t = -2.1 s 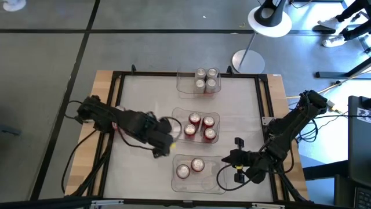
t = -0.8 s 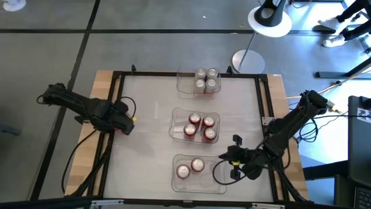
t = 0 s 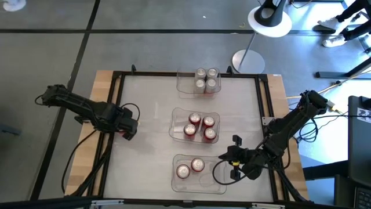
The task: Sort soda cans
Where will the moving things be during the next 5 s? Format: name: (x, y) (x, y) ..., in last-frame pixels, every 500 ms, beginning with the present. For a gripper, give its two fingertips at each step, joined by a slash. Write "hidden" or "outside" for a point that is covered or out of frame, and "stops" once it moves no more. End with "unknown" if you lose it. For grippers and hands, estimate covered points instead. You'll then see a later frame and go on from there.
red soda can: (118, 127) (118, 127) hidden hidden (183, 146) (210, 168) (212, 179) (209, 176) (211, 172) (214, 168) (214, 167)
robot's left gripper: (119, 125)/(129, 133) (127, 127)/(137, 134) (134, 134)/(142, 142) (149, 136)/(155, 144) (174, 137)/(180, 148) (205, 160)/(208, 173) (210, 165)/(213, 178) (213, 161)/(216, 175) stops
robot's right gripper: (219, 158)/(219, 158) (219, 158)/(219, 158) (219, 157)/(219, 157) (220, 159)/(220, 159) (222, 159)/(222, 159) (224, 166)/(224, 166) (220, 178)/(220, 178) (216, 178)/(216, 178) (235, 173)/(235, 173) (241, 170)/(241, 170) (241, 170)/(241, 170)

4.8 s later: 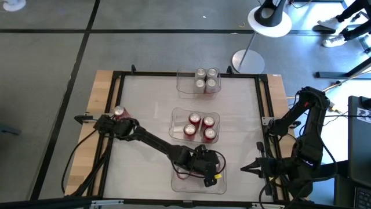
red soda can: (122, 114) (122, 114) (122, 114) (122, 114) hidden hidden hidden (123, 114) (130, 114) (137, 113) (160, 131)
robot's left gripper: (214, 160)/(218, 172) (213, 160)/(217, 173) (209, 156)/(213, 170) (173, 135)/(180, 148) (158, 118)/(165, 131) (132, 105)/(141, 115) (122, 102)/(129, 112) (112, 108)/(119, 117) (121, 111)/(128, 120) (126, 110)/(133, 118) (151, 117)/(156, 126)
robot's right gripper: (241, 170)/(241, 170) (241, 169)/(241, 169) (241, 169)/(241, 169) (240, 167)/(240, 167) (233, 160)/(233, 160) (224, 143)/(224, 143) (223, 148)/(223, 148) (222, 148)/(222, 148) (221, 148)/(221, 148) (222, 149)/(222, 149) (215, 147)/(215, 147)

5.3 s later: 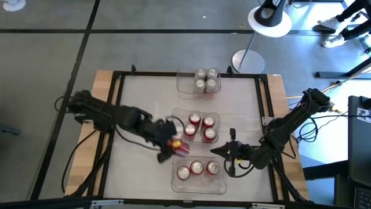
red soda can: (179, 148) (188, 158) (198, 169) (200, 175) (207, 183) (209, 184) (207, 184) (205, 183) stops
robot's left gripper: (172, 139)/(175, 151) (193, 156)/(194, 170) (200, 156)/(202, 170) (201, 163)/(203, 178) (208, 176)/(209, 190) (210, 177)/(211, 191) (208, 178)/(209, 192) (202, 174)/(205, 188) (203, 173)/(205, 189) (202, 172)/(205, 188) (200, 170)/(201, 184)
robot's right gripper: (210, 150)/(210, 150) (207, 166)/(207, 166) (205, 171)/(205, 171) (224, 174)/(224, 174) (235, 177)/(235, 177) (233, 180)/(233, 180) stops

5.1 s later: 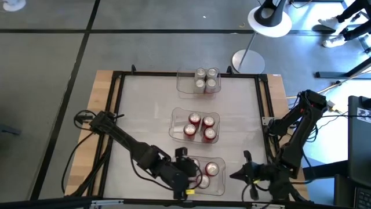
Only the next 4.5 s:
robot's left gripper: (196, 169)/(196, 180) (187, 148)/(187, 149) (178, 123)/(178, 123) (161, 121)/(161, 122) (149, 118)/(149, 118) (146, 116)/(146, 116) stops
robot's right gripper: (230, 177)/(230, 177) (221, 154)/(221, 154) (230, 135)/(230, 135) (236, 120)/(236, 120) (242, 119)/(242, 119) (236, 117)/(236, 117) (232, 118)/(232, 118) stops

